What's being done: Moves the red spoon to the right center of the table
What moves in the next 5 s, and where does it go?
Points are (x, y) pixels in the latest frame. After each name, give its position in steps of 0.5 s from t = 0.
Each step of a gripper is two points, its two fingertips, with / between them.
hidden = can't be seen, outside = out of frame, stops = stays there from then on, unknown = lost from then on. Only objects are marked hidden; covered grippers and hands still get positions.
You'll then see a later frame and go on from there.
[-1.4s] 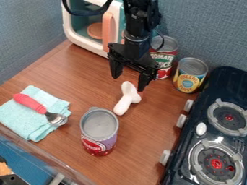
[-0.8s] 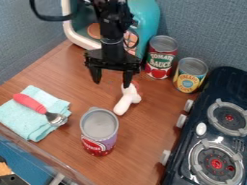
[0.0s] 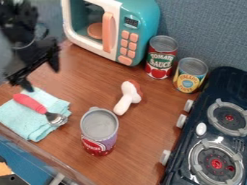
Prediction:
red-handled spoon: (40, 110) (40, 110) (40, 110) (40, 110) (40, 110) (41, 109) (42, 109) (46, 88) (49, 68) (66, 63) (88, 71)
black robot gripper: (31, 91)/(57, 72) (28, 96)/(50, 79) (25, 102)/(43, 85) (21, 107)/(37, 92) (24, 114)/(40, 97) (27, 113)/(37, 102) (28, 112)/(37, 102) (33, 92)/(40, 82) (37, 72)/(43, 62) (55, 67)/(62, 58) (77, 75)/(85, 66)

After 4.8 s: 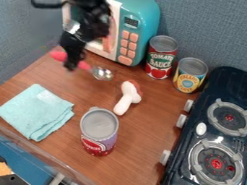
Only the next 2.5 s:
red-handled spoon: (82, 66) (96, 78) (108, 88) (116, 96) (127, 102) (136, 115)
toy mushroom: (129, 97) (132, 99) (137, 104) (143, 112) (144, 122) (138, 135)
black robot gripper: (71, 70)/(79, 61) (87, 82)/(95, 73) (98, 94)/(106, 84) (106, 101)/(113, 91) (116, 107)/(123, 97) (122, 120)/(129, 109)

